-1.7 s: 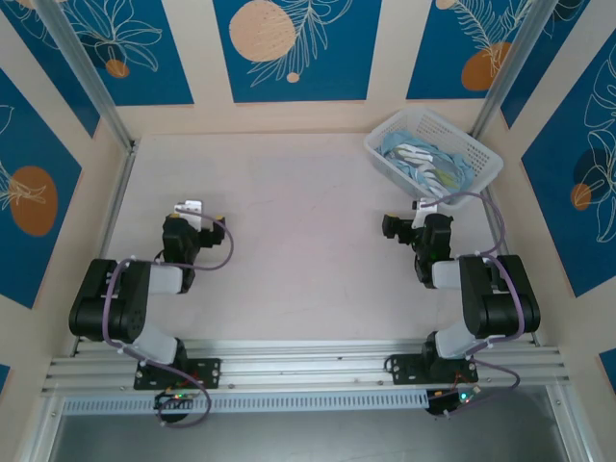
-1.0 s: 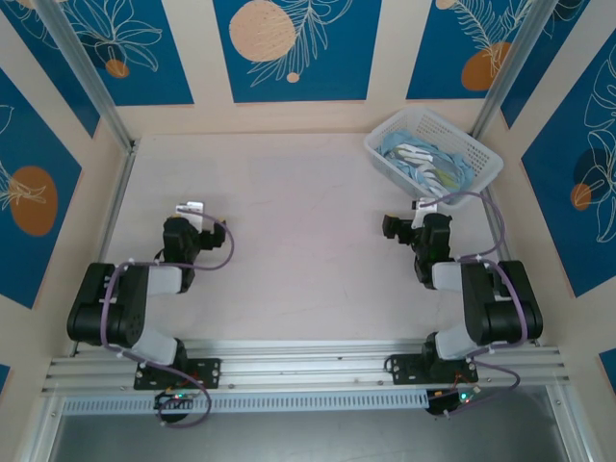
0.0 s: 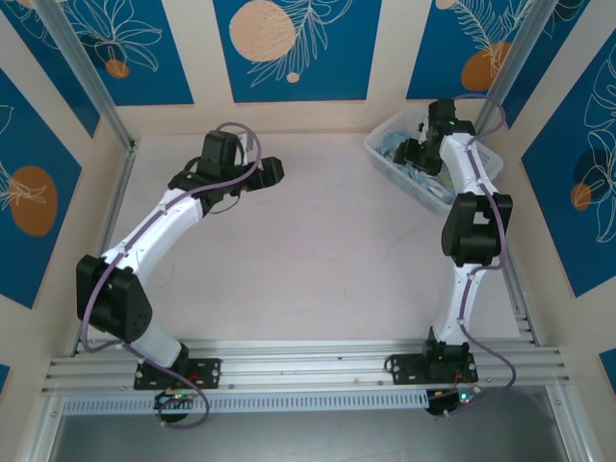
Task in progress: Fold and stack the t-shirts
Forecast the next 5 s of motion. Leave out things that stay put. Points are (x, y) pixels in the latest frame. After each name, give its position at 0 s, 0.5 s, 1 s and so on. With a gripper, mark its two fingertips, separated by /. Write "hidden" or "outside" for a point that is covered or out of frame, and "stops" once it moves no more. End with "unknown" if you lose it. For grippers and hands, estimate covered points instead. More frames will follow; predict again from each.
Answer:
light blue printed t-shirt: (426, 166) (405, 144) (383, 122) (305, 234) (287, 259) (287, 258) (282, 254) (275, 246) (279, 238) (324, 223) (369, 208)
robot's left gripper: (253, 177)/(278, 170) (257, 181)/(279, 176) (237, 179)/(260, 173) (196, 182)/(225, 172) (222, 244)/(242, 240) (288, 270)/(304, 272) (248, 274)/(253, 273) (216, 226)/(221, 225) (236, 250)/(264, 256) (281, 269)/(299, 285) (351, 226)/(351, 226)
robot's right gripper: (399, 162)/(418, 168) (413, 170)/(413, 170) (399, 59)/(399, 59) (291, 162)/(291, 162) (302, 210)/(319, 213) (348, 233)/(362, 239) (349, 247)/(349, 247) (305, 267)/(305, 267) (346, 235)/(346, 235) (350, 221)/(350, 221) (396, 148)/(396, 148)

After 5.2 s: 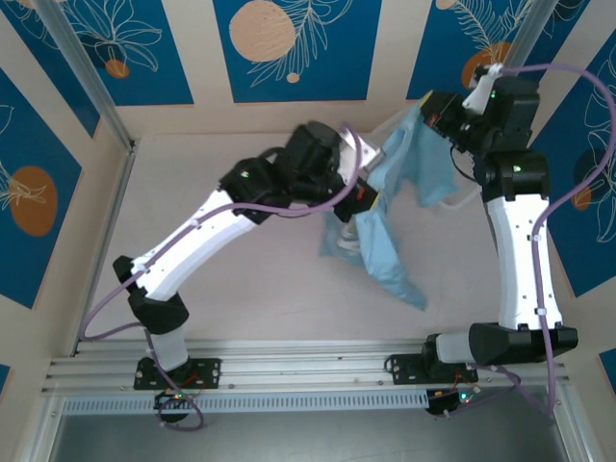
light blue printed t-shirt: (387, 202) (322, 217) (258, 233) (258, 233) (265, 226) (269, 222) (269, 222) (269, 222) (271, 221) (273, 220) (280, 226)
robot's left gripper: (375, 196)/(375, 196) (240, 184)/(245, 182) (207, 263)/(227, 252) (232, 301)/(250, 286) (213, 281)/(213, 281) (200, 279)/(200, 279) (201, 280)/(201, 280) (202, 280)/(202, 280) (203, 275)/(203, 275) (206, 269)/(206, 269) (194, 263)/(194, 263)
robot's right gripper: (424, 101)/(425, 101) (305, 101)/(317, 109) (329, 217)/(343, 225) (347, 261)/(361, 271) (367, 216)/(367, 216) (364, 224)/(377, 233) (352, 254)/(362, 261) (350, 258)/(353, 260) (352, 252)/(353, 253) (352, 213)/(353, 214) (347, 300)/(365, 307)

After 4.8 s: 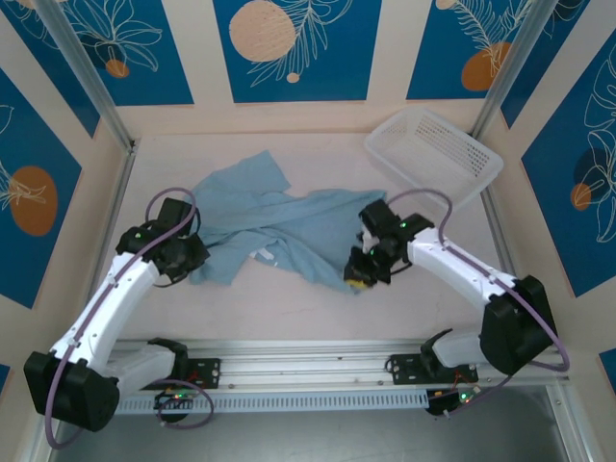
light blue printed t-shirt: (279, 224) (281, 228) (282, 231) (282, 231) (288, 233) (291, 235) (292, 236) (292, 236) (292, 236) (287, 212) (276, 181)
robot's left gripper: (195, 262)/(195, 262) (194, 263)/(194, 263) (194, 263)/(194, 263) (194, 263)/(194, 263) (194, 263)/(194, 263) (197, 263)/(197, 263) (199, 262)/(199, 262) (202, 262)/(202, 262) (202, 260)/(202, 260) (200, 234)/(200, 234) (128, 138)/(128, 138)
robot's right gripper: (347, 280)/(351, 282) (356, 280)/(368, 287) (350, 262)/(358, 268) (356, 264)/(356, 264) (370, 251)/(370, 251) (382, 240)/(395, 249) (364, 305)/(377, 314) (358, 313)/(367, 320) (365, 318)/(368, 320) (358, 266)/(358, 266) (376, 143)/(376, 143)

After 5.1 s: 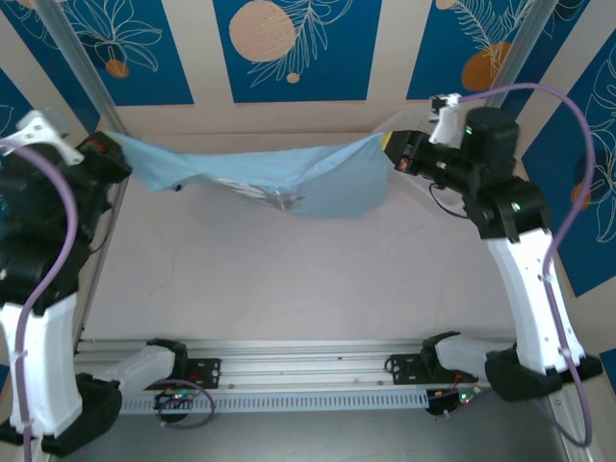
light blue printed t-shirt: (268, 174) (229, 202) (225, 119) (239, 114) (241, 184) (253, 216) (269, 222) (273, 223) (273, 223) (270, 222) (267, 222)
robot's left gripper: (105, 136)/(105, 136) (101, 50)/(101, 50) (88, 22)/(88, 22) (139, 137)/(139, 137) (214, 275)/(214, 275) (228, 285)/(228, 285) (224, 297)/(224, 297) (203, 277)/(215, 262) (185, 263)/(188, 256) (159, 234)/(164, 227) (199, 238)/(205, 232)
robot's right gripper: (384, 139)/(384, 139) (363, 86)/(363, 86) (357, 33)/(357, 33) (368, 87)/(368, 87) (360, 219)/(360, 219) (392, 231)/(392, 231) (407, 239)/(407, 239) (406, 238)/(418, 246) (355, 231)/(361, 234) (339, 217)/(346, 220) (354, 215)/(358, 217)

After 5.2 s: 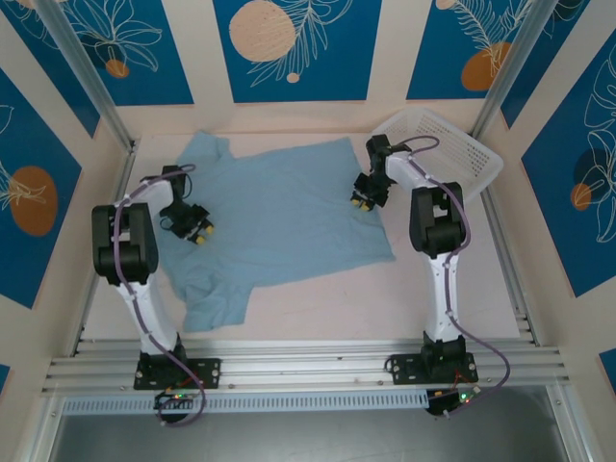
light blue printed t-shirt: (266, 221) (264, 217) (262, 212) (260, 209) (260, 209) (259, 210) (258, 211) (256, 212) (257, 216) (259, 222) (261, 223)
robot's left gripper: (205, 240)/(209, 235) (194, 219)/(207, 208) (181, 309)/(195, 294) (187, 306)/(195, 297) (179, 306)/(190, 295) (192, 306)/(192, 305) (177, 293)/(177, 293) (167, 298)/(167, 298) (167, 298)/(167, 298) (168, 304)/(168, 304) (176, 305)/(176, 305)
robot's right gripper: (356, 204)/(360, 207) (350, 190)/(358, 195) (346, 196)/(358, 204) (341, 223)/(353, 230) (358, 226)/(370, 234) (342, 223)/(354, 233) (366, 232)/(375, 241) (378, 255)/(385, 261) (371, 259)/(376, 264) (378, 255)/(378, 255) (390, 284)/(390, 284)

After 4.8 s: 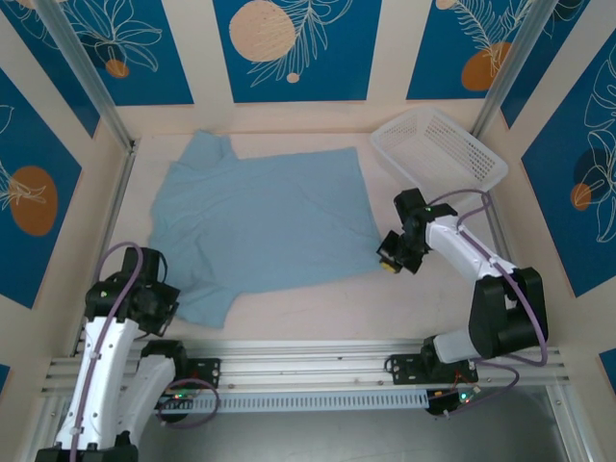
light blue printed t-shirt: (260, 225) (264, 219) (268, 214) (268, 210) (268, 207) (268, 206) (268, 205) (268, 205) (268, 205) (268, 205) (270, 214)
robot's left gripper: (172, 312)/(172, 312) (174, 267)/(174, 267) (177, 224)/(177, 224) (173, 213)/(173, 213) (172, 202)/(172, 202) (174, 198)/(174, 198) (168, 193)/(185, 187) (143, 264)/(152, 249) (160, 270)/(163, 258) (157, 261)/(157, 261) (156, 272)/(156, 272)
robot's right gripper: (386, 266)/(386, 266) (385, 272)/(386, 272) (378, 238)/(378, 238) (380, 228)/(380, 228) (379, 221)/(379, 221) (378, 221)/(378, 221) (372, 211)/(383, 219) (372, 237)/(384, 246) (374, 245)/(384, 255) (379, 251)/(382, 253) (388, 253)/(388, 253)

